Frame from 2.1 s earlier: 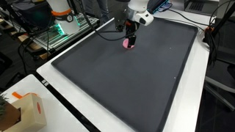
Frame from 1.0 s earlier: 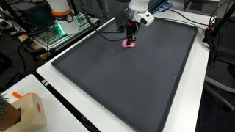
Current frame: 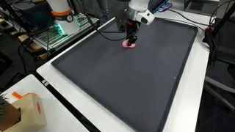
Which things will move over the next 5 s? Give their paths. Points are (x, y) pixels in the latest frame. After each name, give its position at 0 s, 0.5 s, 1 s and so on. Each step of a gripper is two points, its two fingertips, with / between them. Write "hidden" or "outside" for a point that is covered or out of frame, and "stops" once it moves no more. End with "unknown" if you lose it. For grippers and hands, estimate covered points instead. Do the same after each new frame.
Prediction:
gripper: (129, 46)/(128, 41) (133, 40)/(131, 31) (127, 38)/(130, 26) (116, 45)/(126, 34) (110, 46)/(122, 38) (111, 44)/(125, 40) (113, 44)/(127, 42) (113, 45)/(127, 44) (117, 47)/(131, 45) (123, 48)/(136, 44) (131, 50)/(140, 43)

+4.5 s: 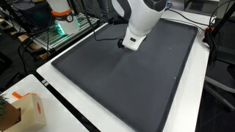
gripper: (122, 48)/(135, 44) (130, 50)/(140, 43) (135, 47)/(139, 38) (137, 44)/(137, 34) (140, 42)/(135, 33) (138, 42)/(131, 34) (138, 41)/(129, 34) (137, 40)/(128, 33) (138, 40)/(129, 34) (140, 42)/(132, 35) (140, 45)/(136, 38)

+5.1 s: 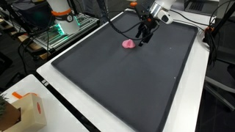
gripper: (140, 46)/(137, 38) (136, 50)/(138, 42) (128, 54)/(136, 47) (123, 52)/(135, 47) (120, 50)/(134, 48) (118, 48)/(133, 47) (124, 37)/(139, 34) (128, 22)/(144, 19) (127, 22)/(143, 19) (123, 33)/(137, 31) (124, 41)/(136, 39)

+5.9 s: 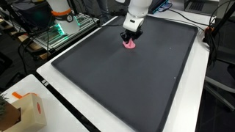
gripper: (127, 44)/(130, 44) (128, 44)/(129, 44) (129, 44)/(129, 44) (125, 44)/(132, 42) (122, 39)/(135, 36) (118, 35)/(133, 34) (112, 40)/(127, 41) (110, 43)/(124, 46) (110, 46)/(123, 49) (112, 48)/(126, 50) (116, 47)/(131, 48)

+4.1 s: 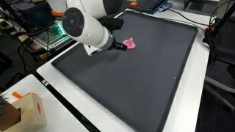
gripper: (110, 46)/(123, 49) (113, 48)/(126, 50) (117, 47)/(131, 48) (123, 50)/(137, 47) (129, 49)/(139, 43) (134, 48)/(139, 40) (139, 45)/(139, 37) (142, 44)/(137, 35) (138, 41)/(132, 33) (135, 39)/(128, 32) (137, 39)/(130, 32)

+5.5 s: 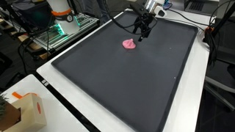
gripper: (140, 41)/(134, 34) (139, 44)/(137, 36) (135, 49)/(138, 41) (128, 53)/(137, 46) (123, 52)/(136, 48) (119, 49)/(133, 48) (117, 45)/(132, 46) (119, 42)/(133, 41) (122, 32)/(138, 29) (123, 25)/(138, 22) (123, 25)/(138, 21)

